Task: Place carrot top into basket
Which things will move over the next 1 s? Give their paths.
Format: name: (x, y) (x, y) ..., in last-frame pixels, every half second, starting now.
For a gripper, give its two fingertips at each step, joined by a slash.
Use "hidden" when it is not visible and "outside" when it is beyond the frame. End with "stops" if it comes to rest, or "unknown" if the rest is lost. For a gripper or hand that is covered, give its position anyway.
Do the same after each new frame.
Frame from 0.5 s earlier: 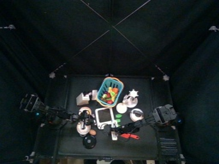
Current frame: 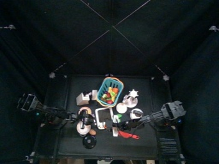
toy carrot top: (105, 127) (106, 97) (108, 96)
right gripper: (105, 129)/(105, 126) (105, 99)/(106, 96) (107, 97)/(109, 94)

